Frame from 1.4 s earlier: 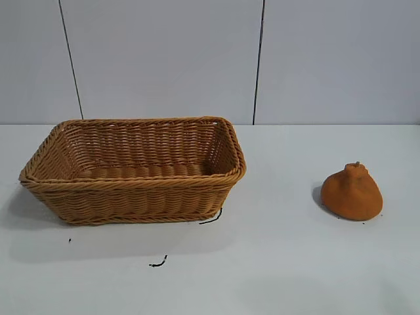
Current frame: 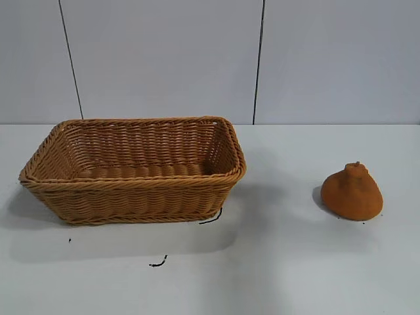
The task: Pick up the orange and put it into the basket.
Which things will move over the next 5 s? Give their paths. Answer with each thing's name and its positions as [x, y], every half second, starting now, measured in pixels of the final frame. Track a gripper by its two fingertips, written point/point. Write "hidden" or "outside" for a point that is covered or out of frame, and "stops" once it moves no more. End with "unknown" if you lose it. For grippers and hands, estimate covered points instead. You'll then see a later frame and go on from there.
orange with knobbed top: [352, 193] [352, 193] [352, 193] [354, 185] [354, 108] [287, 55] [180, 92] [141, 150] [145, 172] stops
black robot gripper: outside [373, 143]/[419, 150] [340, 177]/[390, 186] [346, 185]/[377, 179] [349, 109]/[377, 97] [284, 57]/[311, 43] [179, 95]/[202, 83] [126, 141]/[162, 133] [141, 111]/[195, 107] [236, 73]/[291, 73] [309, 76]/[365, 77]

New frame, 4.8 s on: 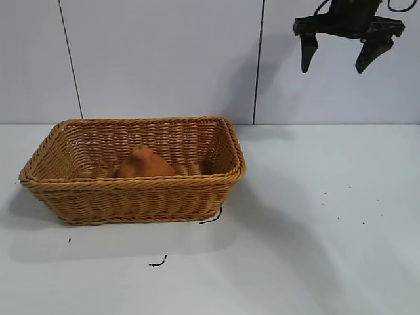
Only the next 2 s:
black robot gripper: [304, 72]/[359, 72] [314, 79]/[371, 83] outside outside outside

